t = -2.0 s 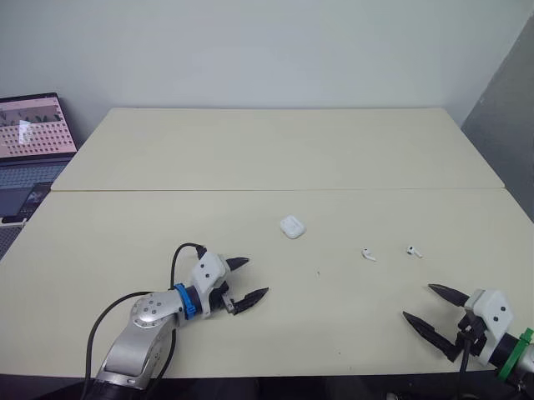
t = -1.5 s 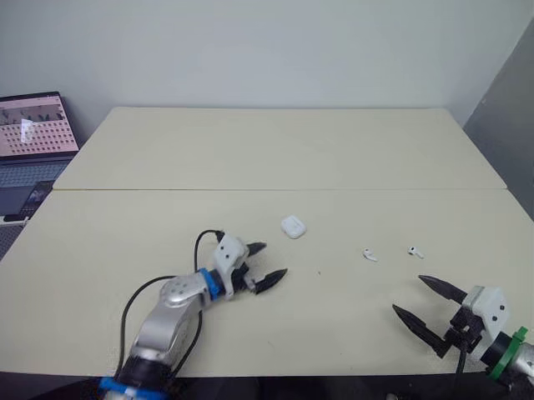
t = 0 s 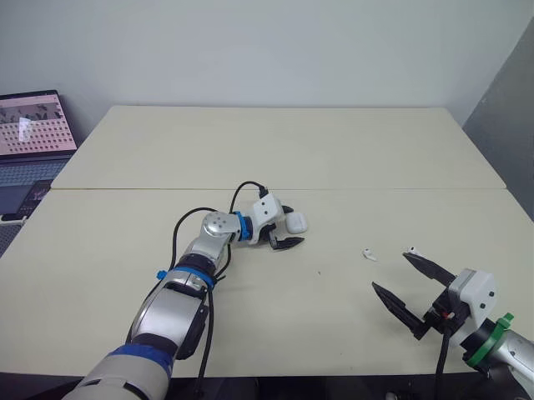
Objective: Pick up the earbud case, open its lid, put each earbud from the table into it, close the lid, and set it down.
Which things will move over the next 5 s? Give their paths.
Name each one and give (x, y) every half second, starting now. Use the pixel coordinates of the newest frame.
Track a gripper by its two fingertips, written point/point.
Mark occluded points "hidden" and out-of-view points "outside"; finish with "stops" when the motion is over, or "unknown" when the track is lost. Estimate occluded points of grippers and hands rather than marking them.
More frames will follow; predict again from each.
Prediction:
white earbud case: (296, 223) (298, 225) (299, 227) (308, 225) (323, 221) (338, 217) (342, 223) (340, 235) (331, 251) stops
left gripper: (294, 210)/(305, 239) (296, 212)/(307, 238) (299, 215)/(309, 238) (310, 212)/(320, 236) (326, 205)/(335, 235) (341, 199)/(350, 233) (338, 206)/(341, 243) (331, 217)/(328, 256) (330, 236)/(327, 273) (327, 246)/(330, 262) (328, 245)/(331, 261)
right gripper: (372, 283)/(402, 253) (371, 275)/(403, 248) (371, 267)/(403, 244) (364, 254)/(391, 236) (353, 238)/(371, 227) (342, 222)/(351, 218) (340, 226)/(349, 222) (339, 240)/(349, 233) (331, 256)/(340, 243) (330, 259)/(339, 245) (339, 251)/(351, 233)

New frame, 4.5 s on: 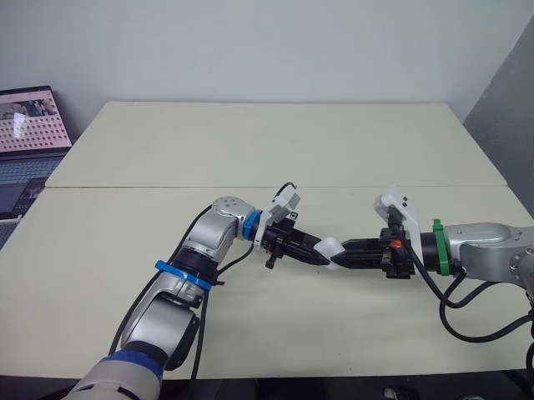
white earbud case: (330, 252) (332, 251) (335, 249) (331, 241) (317, 226) (304, 210) (299, 207) stops
left gripper: (327, 246)/(330, 262) (328, 245)/(331, 261) (330, 245)/(333, 260) (325, 239)/(330, 253) (311, 225)/(319, 237) (297, 212)/(309, 221) (293, 209)/(305, 217) stops
right gripper: (330, 259)/(339, 245) (339, 251)/(351, 233) (348, 243)/(364, 221) (355, 241)/(373, 218) (357, 251)/(378, 228) (360, 260)/(382, 239) (364, 258)/(374, 246) (365, 255)/(371, 248) (362, 254)/(367, 247) (357, 254)/(361, 246) (355, 256)/(359, 249)

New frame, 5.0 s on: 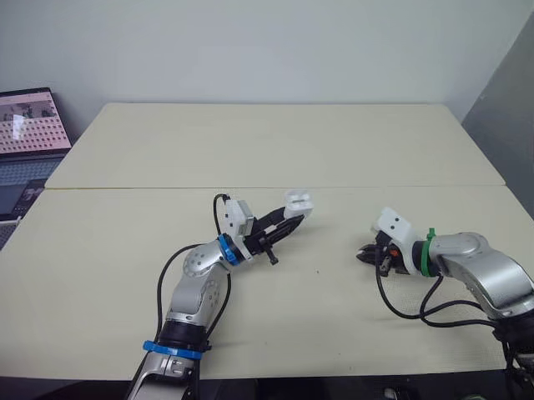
white earbud: hidden hidden (391, 299) (391, 303) (393, 302) (395, 300) (397, 298) (398, 296) (401, 298) stops
white earbud: hidden hidden (414, 252) (414, 252) (414, 252) (414, 252) (414, 252) (414, 252) (418, 255) (424, 259) (424, 259)
right gripper: (355, 256)/(359, 249) (374, 284)/(377, 277) (384, 304)/(386, 292) (383, 308)/(387, 282) (386, 307)/(393, 270) (389, 300)/(399, 265) (392, 293)/(405, 260) (379, 289)/(403, 265) (370, 286)/(406, 276) (382, 289)/(411, 284) (392, 297)/(401, 294)

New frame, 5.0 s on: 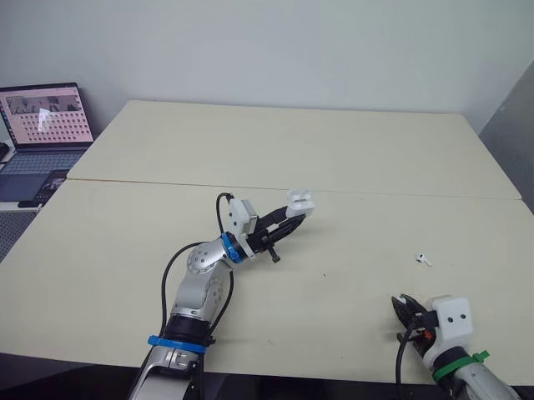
white earbud case: (300, 204) (301, 204) (296, 205) (298, 203) (299, 202) (298, 203) (299, 205) (303, 201) (309, 193) (313, 189) (314, 187)
white earbud: (402, 301) (409, 308) (401, 306) (403, 306) (405, 306) (403, 305) (375, 241) (345, 193) (326, 184) (314, 179) (311, 182)
white earbud: (424, 259) (414, 254) (418, 256) (418, 256) (418, 256) (418, 256) (418, 256) hidden hidden hidden hidden
left gripper: (294, 206)/(306, 214) (295, 206)/(307, 214) (290, 206)/(303, 214) (292, 204)/(304, 212) (293, 202)/(305, 211) (292, 204)/(304, 212) (293, 206)/(305, 214) (297, 202)/(310, 210) (303, 195)/(315, 204) (307, 191)/(320, 200) (308, 190)/(320, 199)
right gripper: (392, 297)/(401, 294) (399, 312)/(400, 302) (395, 312)/(391, 301) (401, 317)/(401, 297) (404, 319)/(407, 294) (399, 311)/(402, 298) (369, 244)/(374, 236) (338, 195)/(346, 188) (320, 184)/(329, 180) (308, 179)/(318, 176) (305, 181)/(318, 177)

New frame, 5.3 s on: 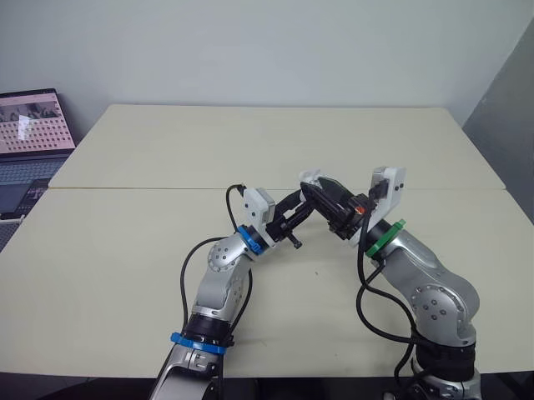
white earbud case: (312, 186) (310, 188) (308, 191) (307, 194) (307, 195) (306, 197) (307, 199) (308, 200) (309, 201) stops
white earbud: (308, 184) (305, 188) (304, 191) (303, 194) (302, 195) (302, 197) (303, 199) (304, 200) (305, 200) stops
white earbud: hidden (416, 253) (413, 252) (410, 250) (418, 276) (427, 294) (429, 296) (427, 295) (426, 295) (399, 260) (353, 201)
left gripper: (306, 188)/(319, 198) (303, 190)/(316, 198) (302, 193)/(315, 201) (301, 195)/(314, 204) (301, 197)/(313, 205) (300, 199)/(312, 207) (301, 201)/(314, 209) (302, 202)/(315, 210) (303, 202)/(315, 211) (304, 202)/(316, 211) (306, 200)/(319, 208)
right gripper: (300, 182)/(319, 177) (384, 210)/(402, 201) (391, 229)/(405, 222) (399, 249)/(407, 243) (413, 281)/(414, 271) (428, 306)/(427, 285) (429, 307)/(434, 286) (423, 304)/(431, 287) (421, 301)/(428, 289) (394, 263)/(400, 256) (345, 204)/(354, 195)

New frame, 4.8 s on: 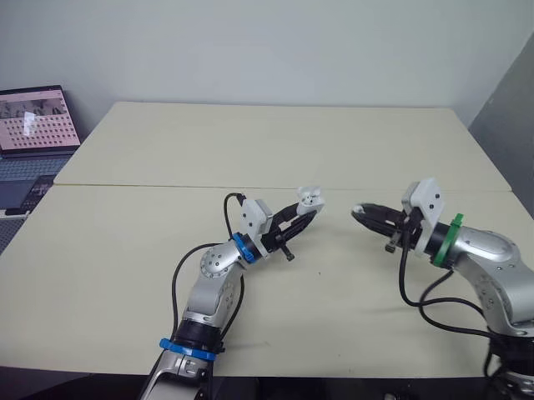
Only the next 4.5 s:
white earbud case: (310, 201) (315, 195) (318, 195) (319, 197) (319, 201) (319, 214) (328, 225) (327, 231) (314, 243) (303, 234)
white earbud: (306, 200) (311, 194) (313, 194) (314, 196) (314, 200) (315, 213) (323, 223) hidden hidden hidden
white earbud: (359, 210) (344, 187) (337, 182) (332, 189) (327, 198) (328, 213) (336, 223) hidden hidden hidden
left gripper: (305, 202)/(317, 210) (308, 198)/(322, 205) (310, 197)/(325, 205) (311, 199)/(326, 208) (312, 203)/(326, 212) (311, 216)/(326, 226) (319, 226)/(333, 239) (318, 228)/(331, 240) (307, 240)/(317, 250) (294, 235)/(312, 254)
right gripper: (351, 213)/(360, 204) (336, 190)/(346, 182) (329, 184)/(339, 177) (326, 190)/(338, 181) (330, 195)/(343, 183) (353, 195)/(362, 186) (339, 215)/(341, 209) (338, 217)/(341, 213) (366, 239)/(368, 236) (375, 262)/(383, 253)

